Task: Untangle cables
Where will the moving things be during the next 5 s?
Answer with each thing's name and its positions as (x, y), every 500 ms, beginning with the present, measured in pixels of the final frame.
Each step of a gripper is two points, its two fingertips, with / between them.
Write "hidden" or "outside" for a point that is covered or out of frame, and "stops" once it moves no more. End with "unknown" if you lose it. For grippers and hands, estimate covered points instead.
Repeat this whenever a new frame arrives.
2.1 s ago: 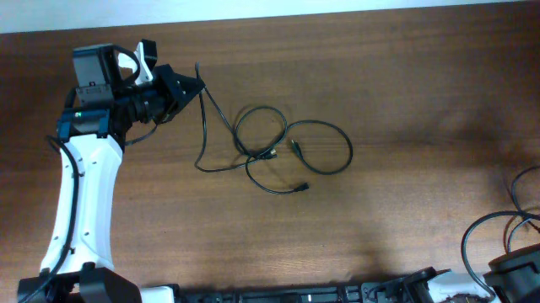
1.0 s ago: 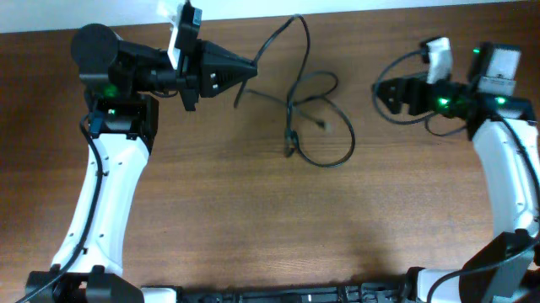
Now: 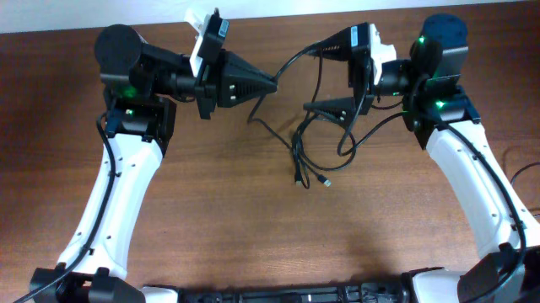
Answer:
black cable with gold plug: (294, 109) (298, 108) (302, 106) (309, 97) (325, 77) (343, 66) (372, 82) (365, 95) (315, 108) (305, 65) (339, 51)
short black cable: (319, 151) (322, 152) (325, 153) (326, 153) (326, 148) (328, 147) (334, 152) (332, 154) (329, 152) (328, 150) (335, 145)
robot's left gripper: (275, 86)/(275, 86) (296, 62)/(296, 62) (304, 39)/(304, 39) (250, 17)/(272, 32) (262, 55)/(273, 74) (258, 69)/(273, 80) (269, 81)/(285, 95) (272, 85)/(291, 98) (247, 92)/(278, 95) (232, 104)/(267, 104) (232, 106)/(265, 105)
robot's right gripper: (304, 105)/(303, 54) (267, 117)/(267, 70) (268, 79)/(268, 78) (279, 63)/(279, 63) (317, 7)/(317, 7) outside outside (352, 4)/(352, 4) (287, 14)/(287, 14) outside outside

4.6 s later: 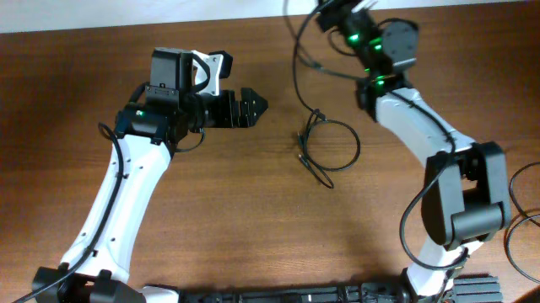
black cable with gold plug: (304, 55) (348, 50) (384, 46) (385, 45) (385, 45) (400, 50) (456, 81) (500, 121) (505, 130) (510, 126) (511, 126)
short black cable: (327, 150) (337, 143) (345, 138) (347, 140) (346, 146) (308, 150) (274, 141) (268, 139) (272, 131) (291, 118) (331, 109)
robot's left gripper: (231, 105)/(267, 104) (234, 105)/(265, 105) (303, 108)/(332, 134) (353, 122)/(375, 154) (363, 150)/(363, 150) (307, 136)/(307, 136) (266, 130)/(266, 130) (267, 127)/(267, 127) (268, 121)/(268, 121) (290, 119)/(290, 119) (305, 108)/(305, 108)
robot's right gripper: outside outside outside outside outside outside outside (530, 56)/(531, 57) (530, 51)/outside (485, 39)/(510, 52) (370, 57)/(400, 39)

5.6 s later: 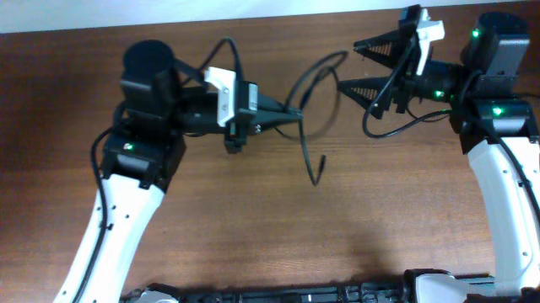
short black cable: (314, 109) (332, 116) (356, 109) (317, 105) (275, 115) (290, 121) (310, 129) (314, 141) (300, 139) (300, 136) (320, 117)
robot's left gripper: (301, 116)/(301, 116) (316, 136)/(316, 136) (316, 138)/(316, 138) (271, 112)/(271, 112) (265, 105)/(265, 105) (265, 100)/(265, 100) (290, 108)/(290, 108) (306, 112)/(306, 112) (304, 82)/(304, 82) (301, 67)/(302, 68) (285, 46)/(309, 79)
robot's right gripper: (339, 85)/(352, 48) (344, 56)/(379, 33) (380, 47)/(428, 41) (428, 47)/(479, 52) (392, 54)/(436, 46) (355, 86)/(375, 45) (337, 110)/(339, 52) (305, 135)/(297, 75) (280, 125)/(285, 74) (285, 95)/(285, 95) (313, 59)/(314, 59)

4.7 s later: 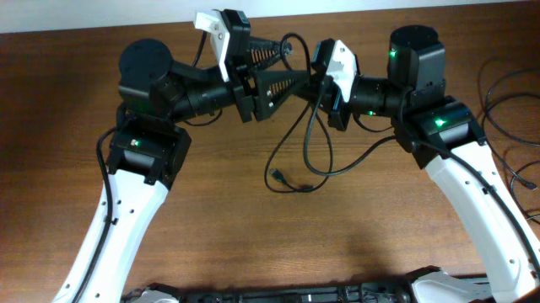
short black cable: (300, 133) (338, 104) (398, 83) (413, 85) (418, 82) stops
robot's left gripper: (290, 49)/(307, 76) (285, 47)/(309, 82) (267, 52)/(300, 75) (254, 67)/(291, 82) (256, 75)/(292, 85) (230, 84)/(271, 87) (178, 93)/(229, 95) (177, 93)/(227, 95) (177, 93)/(227, 95) (177, 93)/(227, 95) (175, 113)/(225, 116)
robot's right gripper: (290, 86)/(290, 86) (360, 27)/(360, 27) (458, 4)/(458, 4) (478, 31)/(478, 31) (463, 53)/(492, 74) (448, 47)/(483, 63) (378, 79)/(424, 78) (371, 83)/(415, 82) stops

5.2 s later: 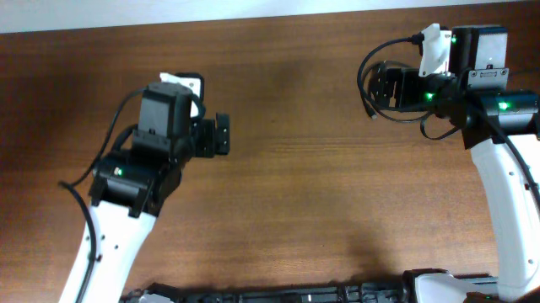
robot's left gripper: (175, 119)/(224, 122) (174, 151)/(219, 154) (148, 159)/(194, 158) (136, 182)/(180, 174) (139, 179)/(186, 177) stops
robot's right gripper: (371, 83)/(415, 82) (371, 83)/(415, 82) (371, 83)/(415, 82) (371, 83)/(415, 82) (371, 83)/(415, 82) (371, 83)/(415, 82) (371, 83)/(415, 82) (373, 83)/(419, 81) (362, 72)/(405, 67) (351, 96)/(394, 81) (356, 146)/(398, 130)

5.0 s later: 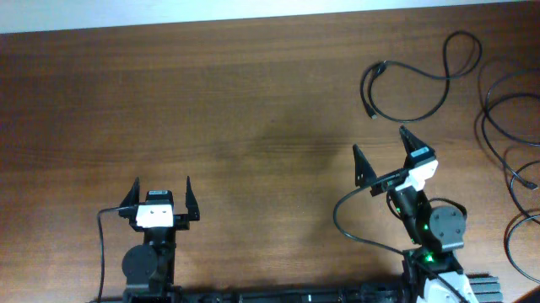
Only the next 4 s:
robot's right gripper: (356, 145)/(398, 129) (360, 164)/(400, 154) (376, 165)/(420, 160) (380, 166)/(427, 159) (381, 166)/(427, 159) (385, 165)/(432, 159) stops

